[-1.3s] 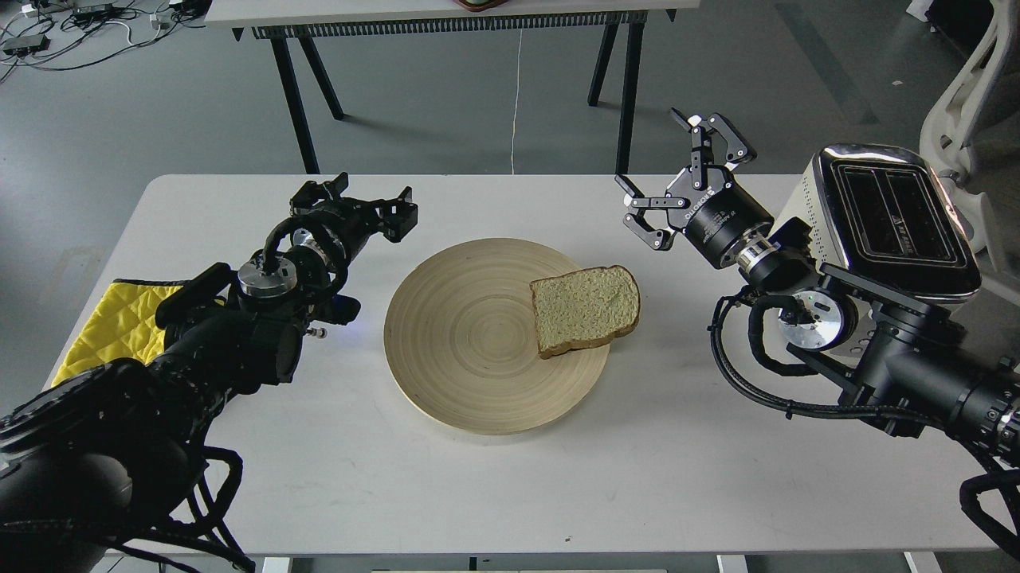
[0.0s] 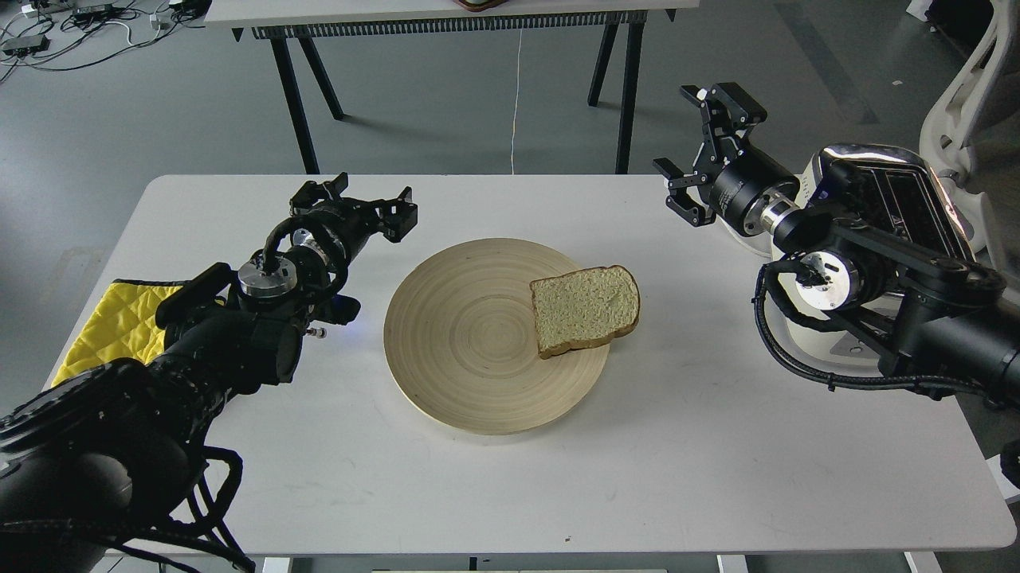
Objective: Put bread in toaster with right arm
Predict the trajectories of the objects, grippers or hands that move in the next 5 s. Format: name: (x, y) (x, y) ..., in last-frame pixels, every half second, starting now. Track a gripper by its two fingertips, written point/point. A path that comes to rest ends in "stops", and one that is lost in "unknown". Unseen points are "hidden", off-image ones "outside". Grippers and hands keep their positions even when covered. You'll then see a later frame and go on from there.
slice of bread: (585, 310) (585, 310) (585, 310) (585, 310) (582, 310) (580, 310) (639, 235) (764, 85) (908, 73) (978, 126) (950, 155)
robot's right gripper: (686, 99)/(663, 164) (659, 197)/(679, 245) (645, 239)/(671, 279) (625, 260)/(650, 292) (610, 276)/(630, 299) (615, 284)/(623, 293) (624, 266)/(627, 270) (736, 92)/(737, 96) outside outside (1000, 114)/(1003, 117)

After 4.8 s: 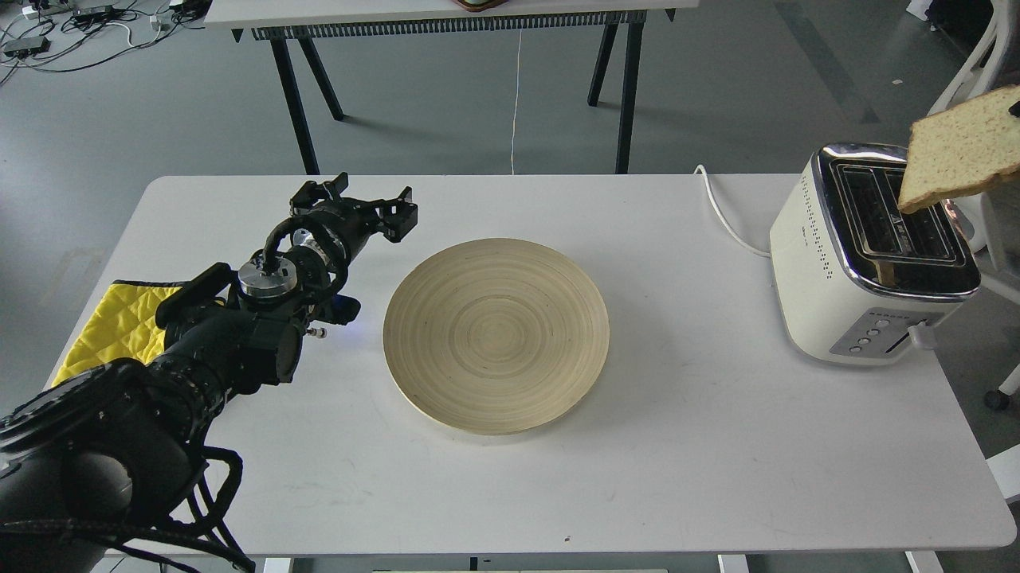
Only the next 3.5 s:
slice of bread: (967, 148) (933, 162) (927, 173) (916, 187) (905, 202) (886, 206) stops
robot's right gripper: outside (983, 123)/(986, 126) (979, 137)/(982, 139) (960, 155)/(963, 157) (922, 171)/(945, 187) (918, 148)/(970, 188) outside/(858, 74) (724, 61)/(678, 129)

